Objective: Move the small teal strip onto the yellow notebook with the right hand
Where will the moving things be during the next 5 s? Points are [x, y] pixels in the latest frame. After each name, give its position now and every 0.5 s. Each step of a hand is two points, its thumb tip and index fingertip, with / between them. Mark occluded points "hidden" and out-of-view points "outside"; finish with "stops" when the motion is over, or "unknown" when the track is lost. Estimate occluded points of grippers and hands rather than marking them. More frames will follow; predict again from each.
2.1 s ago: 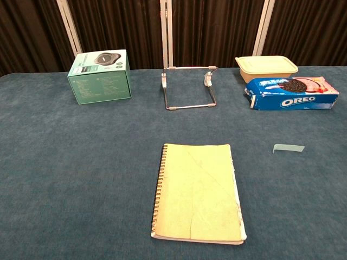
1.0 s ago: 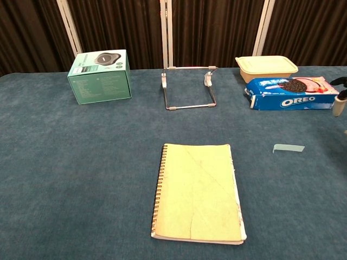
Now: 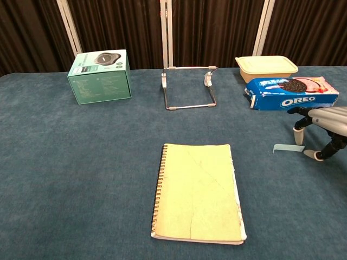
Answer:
small teal strip: [288, 148] [283, 147] [244, 148] [214, 164] [205, 177] [205, 177] [205, 177] [205, 177] [205, 177] [206, 178] [205, 180]
right robot hand: [304, 152]/[299, 145] [293, 144]/[293, 141] [254, 141]/[253, 139] [223, 154]/[217, 149] [221, 159]/[190, 134] [242, 136]/[196, 89] outside outside outside outside outside
left robot hand: outside outside outside outside outside outside [54, 89]/[91, 90] [145, 132]/[169, 150] [179, 157]/[196, 175] [181, 168]/[197, 188] [181, 174]/[196, 194]

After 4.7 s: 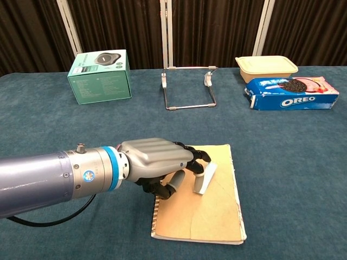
left robot hand: [182, 171]/[197, 192] [181, 176]/[195, 196] [178, 178]/[193, 197] [184, 177]/[199, 196] [184, 176]/[199, 195] [182, 174]/[196, 193] [184, 175]/[199, 194] [184, 180]/[198, 199] [183, 174]/[198, 193] [181, 173]/[197, 192] [142, 98]/[173, 91]

